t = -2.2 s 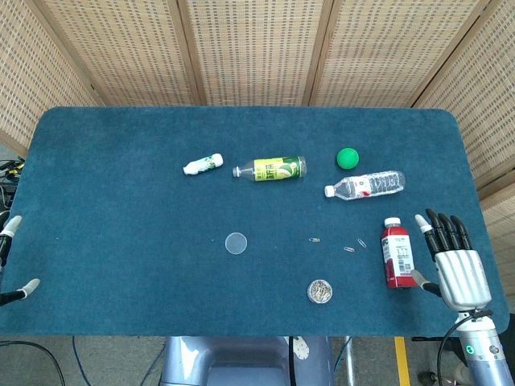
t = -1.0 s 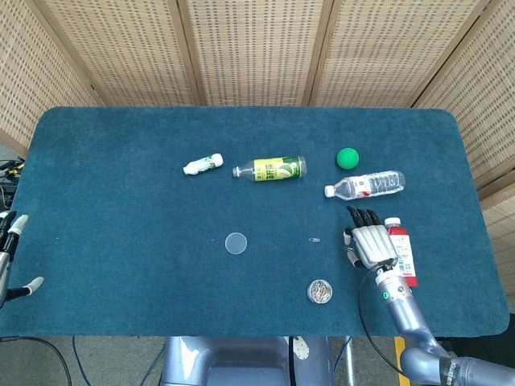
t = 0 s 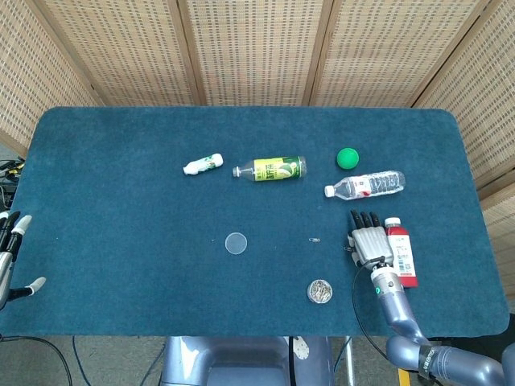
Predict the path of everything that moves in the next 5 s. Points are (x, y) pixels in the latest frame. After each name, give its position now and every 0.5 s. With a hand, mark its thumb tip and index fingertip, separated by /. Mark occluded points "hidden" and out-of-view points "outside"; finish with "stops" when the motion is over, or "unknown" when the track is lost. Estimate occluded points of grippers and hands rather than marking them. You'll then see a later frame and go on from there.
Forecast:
silver paper clip: (348, 249) (348, 250) (347, 251) (342, 251) (335, 263) (328, 281) hidden (319, 290) stops
right robot hand: (353, 253)/(352, 245) (354, 253)/(352, 247) (352, 253)/(351, 248) (347, 251)/(346, 247) (339, 261)/(337, 257) (329, 282)/(326, 278) (320, 287)/(317, 282) (321, 287)/(318, 282) (324, 289)/(321, 283) (327, 287)/(319, 276) (328, 271)/(316, 251)

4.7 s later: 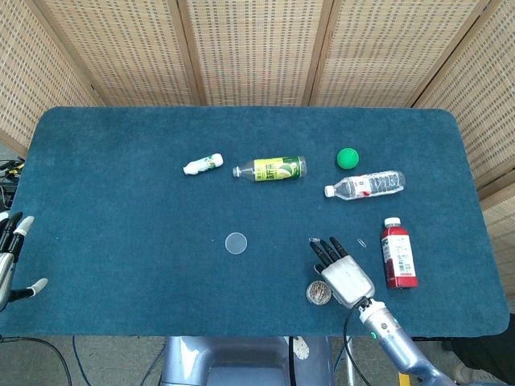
silver paper clip: (314, 240) (314, 240) (314, 240) (314, 240) (314, 240) (315, 240) (312, 243) (313, 258) (319, 284) hidden hidden
right robot hand: (327, 285)/(317, 272) (329, 261)/(315, 236) (322, 248)/(314, 233) (316, 241)/(313, 233) (318, 242)/(315, 235) (318, 243)/(315, 237) (315, 244)/(313, 239) (316, 257)/(313, 253) (323, 284)/(319, 279) (322, 294)/(317, 289) (318, 294)/(312, 287)

